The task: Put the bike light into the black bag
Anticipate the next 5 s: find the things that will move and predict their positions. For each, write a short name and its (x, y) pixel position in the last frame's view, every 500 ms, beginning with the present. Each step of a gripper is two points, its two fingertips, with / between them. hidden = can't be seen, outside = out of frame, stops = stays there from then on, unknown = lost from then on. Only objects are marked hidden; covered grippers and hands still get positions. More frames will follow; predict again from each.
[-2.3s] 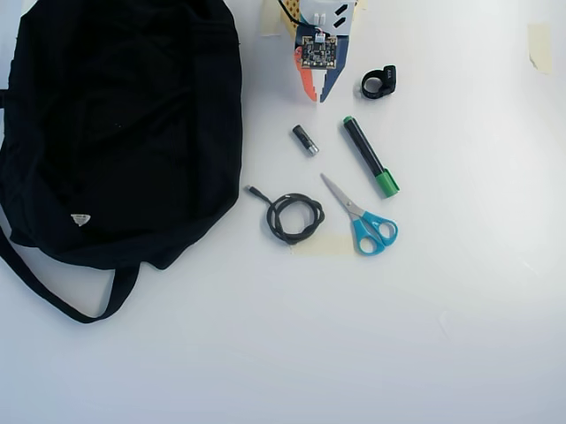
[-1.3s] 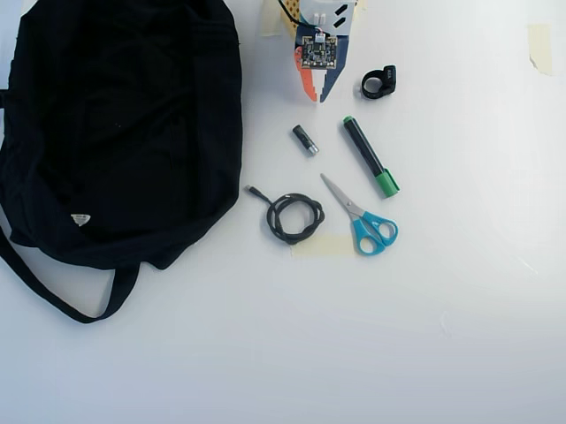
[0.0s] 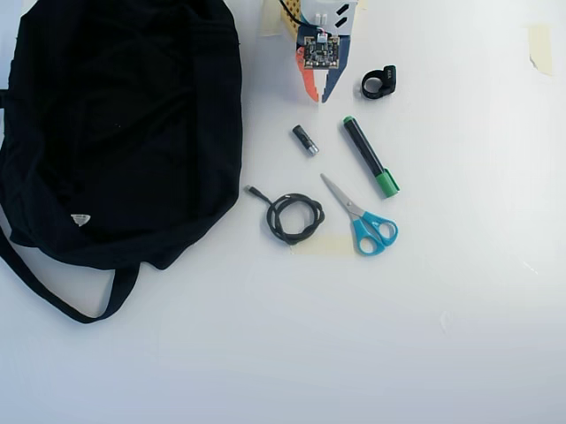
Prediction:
orange and blue gripper: (317, 102)/(324, 102) (324, 161)/(332, 163) (330, 221)/(341, 223) (351, 226)/(362, 227) (372, 231)/(383, 232) (394, 237)/(404, 237) (397, 161)/(406, 159) (397, 98)/(405, 95) (386, 89)/(394, 87) (374, 80)/(383, 78) (365, 73)/(375, 72)

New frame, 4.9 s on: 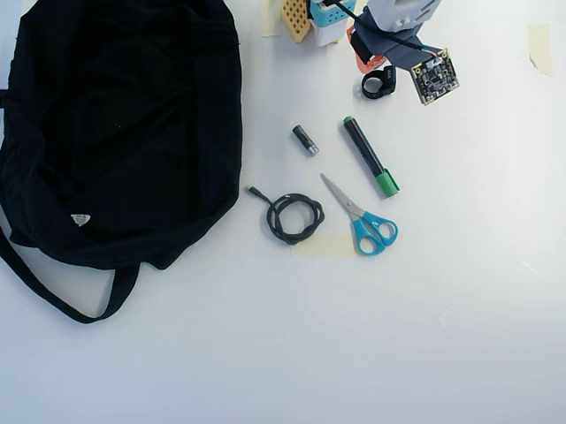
black bike light with ring mount: (378, 82) (378, 82) (378, 82) (378, 82) (378, 82) (379, 83) (379, 83) (382, 84) (399, 91) (432, 106) (438, 128)
orange and blue gripper: (364, 72)/(374, 71) (367, 78)/(377, 76) (369, 83)/(380, 82) (359, 85)/(381, 85) (341, 86)/(382, 87) (338, 89)/(380, 88) (334, 93)/(378, 90) (350, 93)/(377, 90) (380, 97)/(391, 95) (411, 113)/(424, 109) (414, 134)/(428, 125)

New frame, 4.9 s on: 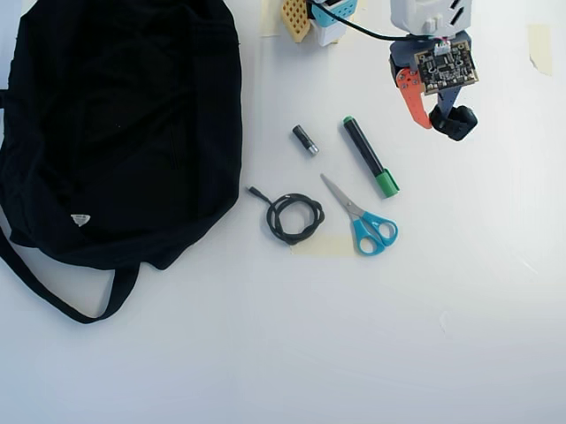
black bike light with ring mount: (454, 122) (376, 151) (250, 137) (139, 102) (105, 92) stops
orange and blue gripper: (429, 128)/(444, 119) (352, 155)/(367, 149) (226, 132)/(239, 132) (117, 86)/(126, 92) (230, 153)/(259, 159) (337, 138)/(352, 139) (351, 114)/(360, 114) (346, 101)/(353, 101) (341, 99)/(348, 99) stops

